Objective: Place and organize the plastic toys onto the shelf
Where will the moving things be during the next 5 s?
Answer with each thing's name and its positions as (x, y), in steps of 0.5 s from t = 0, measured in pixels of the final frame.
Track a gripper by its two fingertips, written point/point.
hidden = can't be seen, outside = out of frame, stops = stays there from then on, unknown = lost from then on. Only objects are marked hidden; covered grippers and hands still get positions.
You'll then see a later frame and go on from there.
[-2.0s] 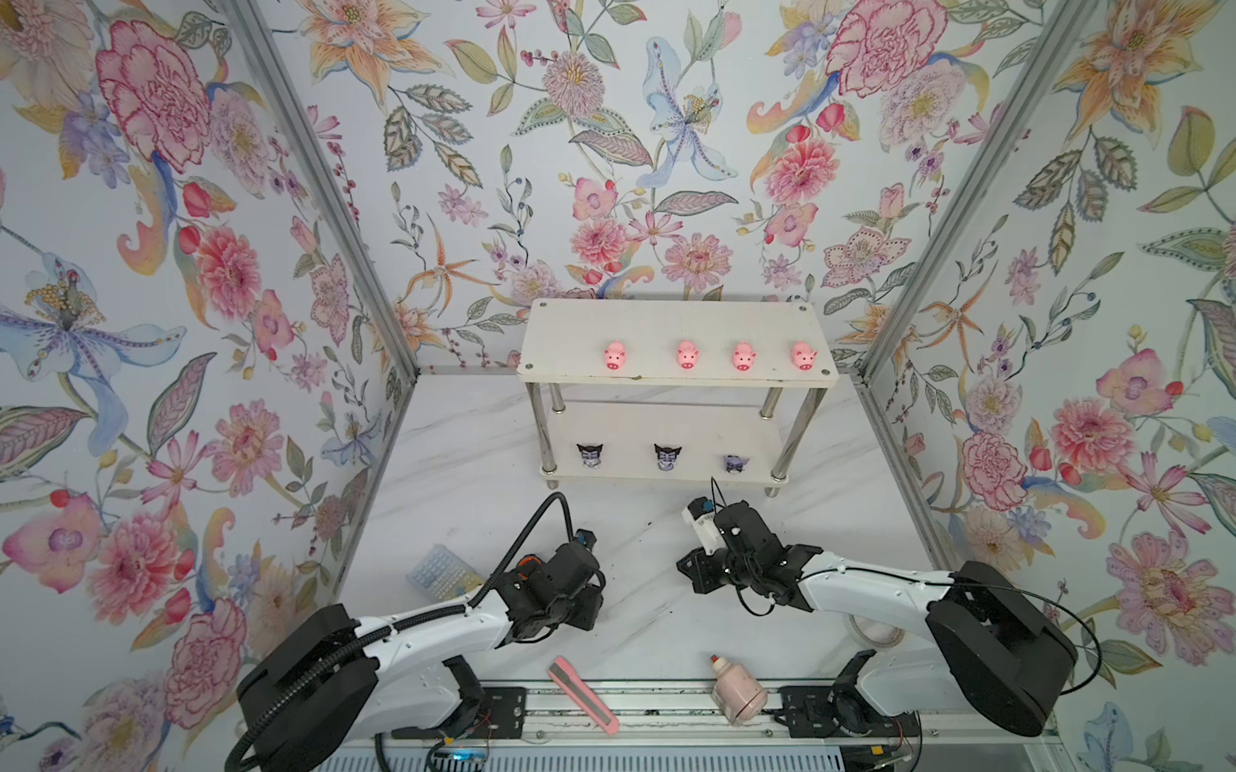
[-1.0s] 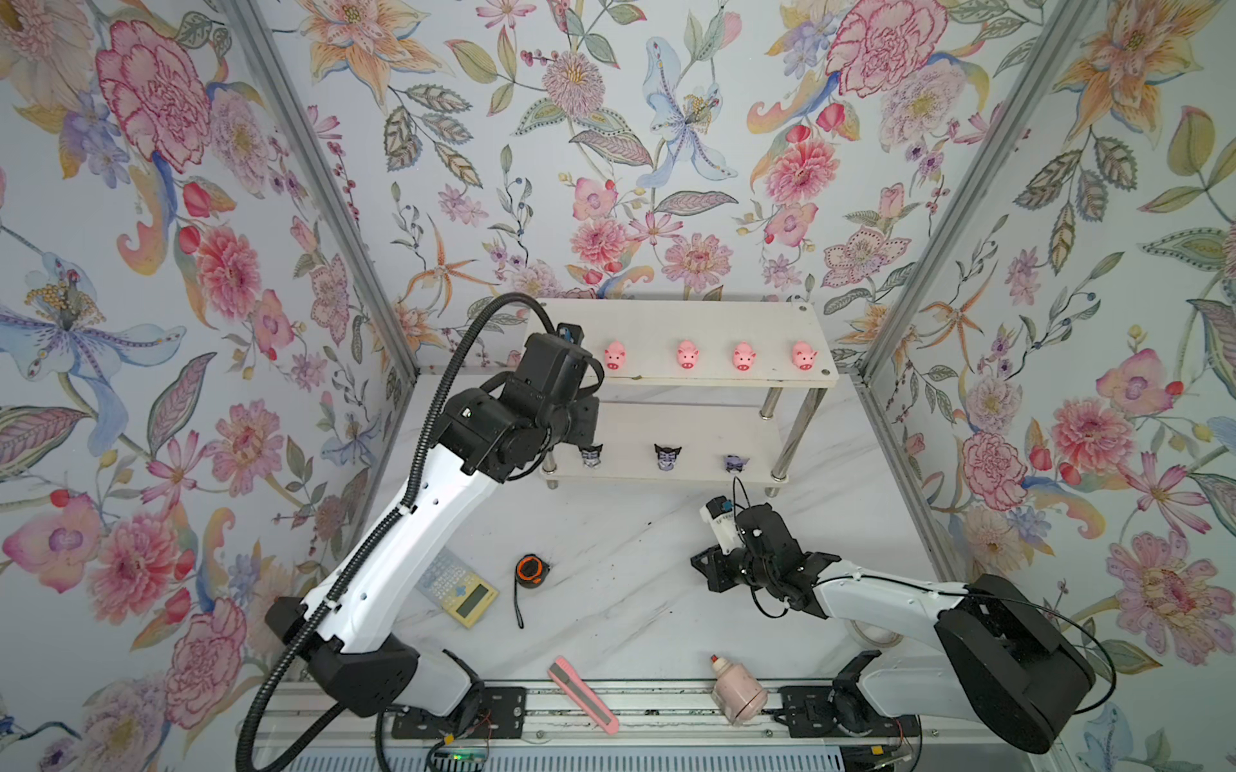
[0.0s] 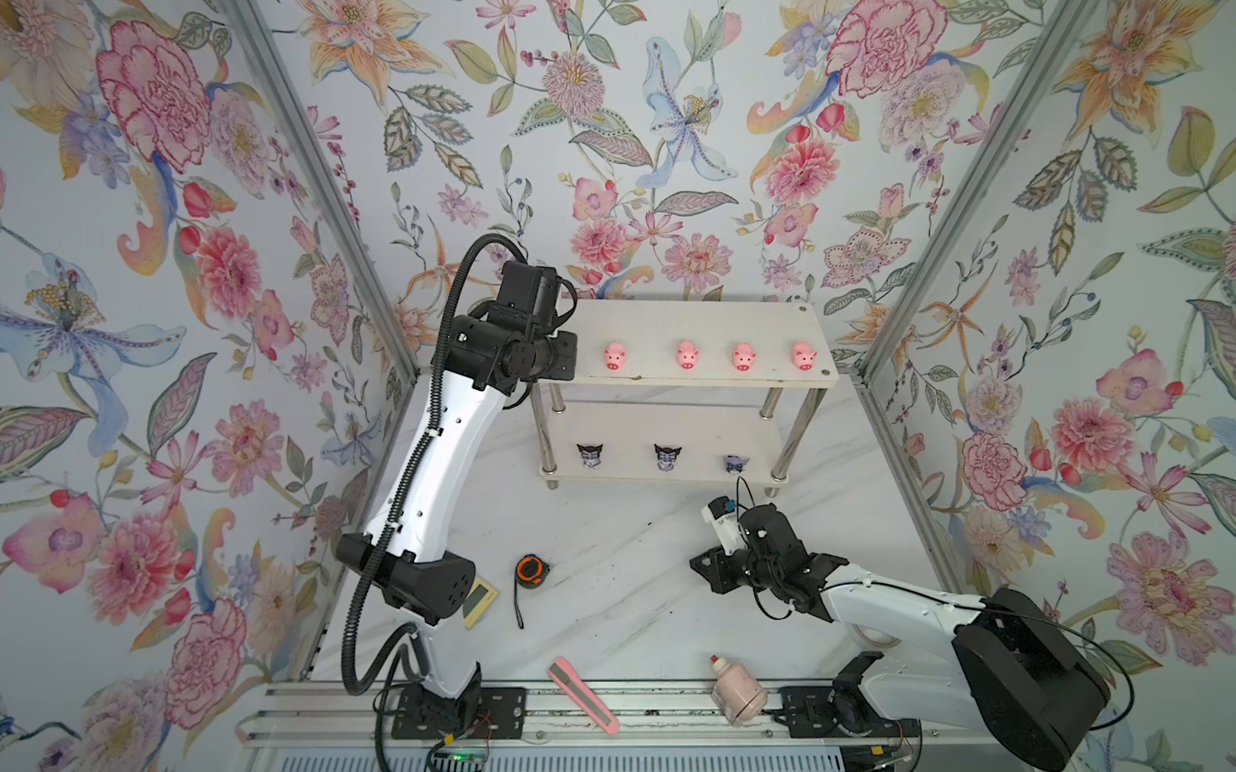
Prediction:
robot's left gripper: (550, 353)/(560, 354) (550, 353)/(567, 355) (554, 350)/(565, 352) (546, 348)/(575, 351) (548, 340)/(585, 346) (593, 351)/(632, 362) (605, 356)/(641, 367) (609, 352)/(642, 361) (608, 344)/(641, 353) (513, 406)/(554, 412) (469, 497)/(530, 499)
robot's right gripper: (691, 559)/(694, 558) (690, 563)/(694, 562) (690, 564)/(694, 562) (690, 564)/(694, 562) (690, 564)/(694, 562) (691, 565)/(695, 564) (690, 563)/(694, 561) (690, 562)/(694, 561) (695, 557)/(699, 556) (745, 529)/(788, 520) (781, 508)/(835, 511)

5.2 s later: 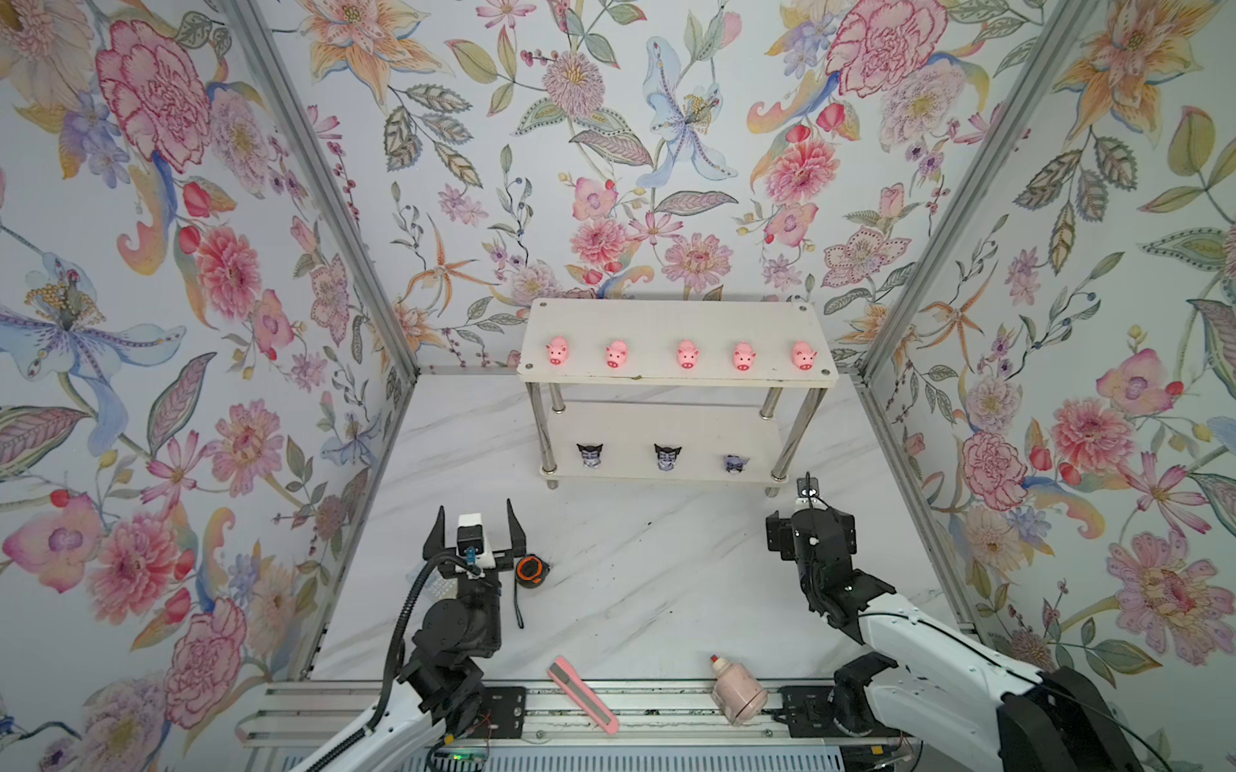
robot's left gripper: (446, 508)/(508, 502) (410, 501)/(469, 486) (430, 499)/(484, 494) (424, 492)/(479, 485) (440, 505)/(491, 502) (366, 487)/(418, 451) (415, 482)/(457, 463) (443, 483)/(481, 471) (447, 498)/(485, 486) stops
robot's right gripper: (779, 507)/(831, 505) (786, 487)/(837, 489) (796, 481)/(847, 485) (795, 480)/(845, 485) (798, 471)/(847, 477) (809, 471)/(863, 478) (723, 446)/(764, 435) (631, 391)/(666, 373) (593, 373)/(634, 348) (607, 361)/(640, 343) (601, 364)/(643, 342)

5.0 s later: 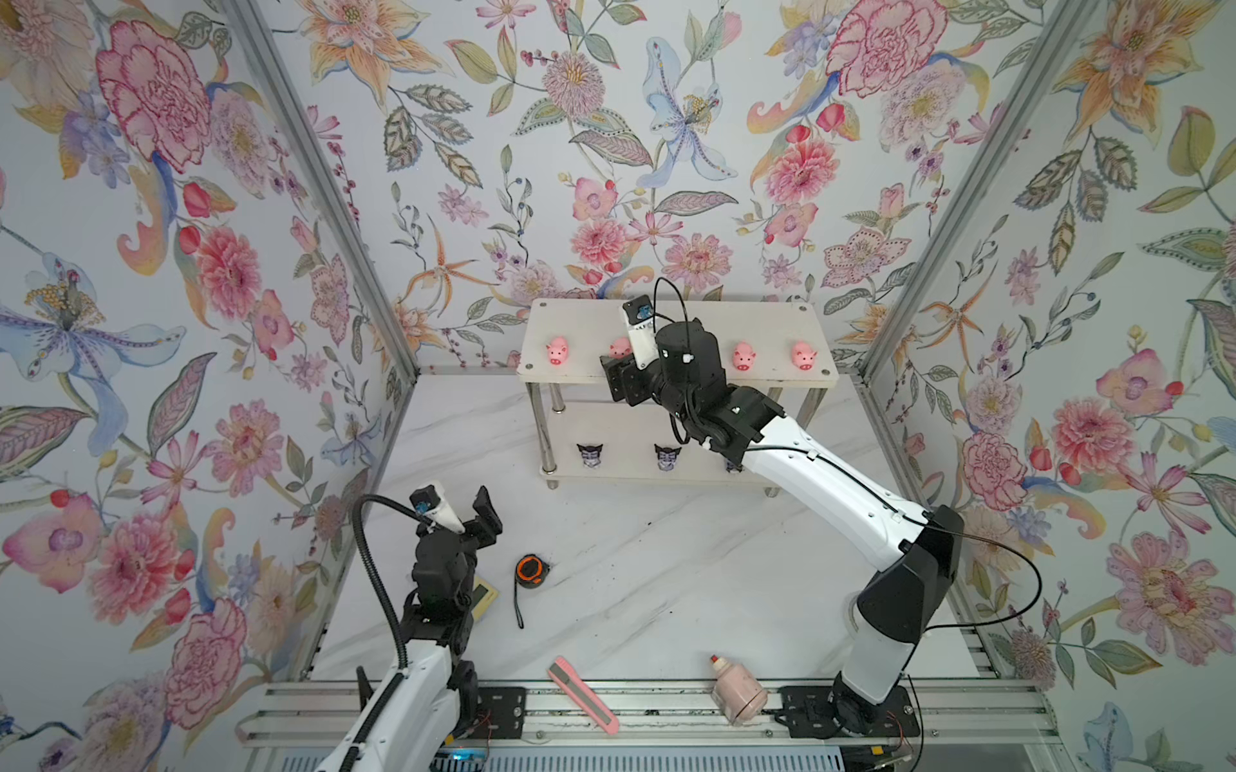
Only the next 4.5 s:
robot's left gripper: (447, 502)/(485, 489) (446, 502)/(484, 489) (445, 503)/(483, 489) (436, 507)/(485, 490) (416, 513)/(467, 491) (397, 527)/(450, 500) (409, 511)/(461, 492) (437, 489)/(489, 483) (438, 480)/(490, 474) (432, 488)/(485, 480)
robot's right gripper: (602, 364)/(643, 342) (638, 344)/(687, 320) (678, 358)/(720, 342) (722, 398)/(781, 381) (805, 462)/(863, 465) (813, 484)/(866, 494) (821, 496)/(873, 510) (824, 470)/(874, 487) (807, 464)/(856, 472) (797, 468)/(845, 471)

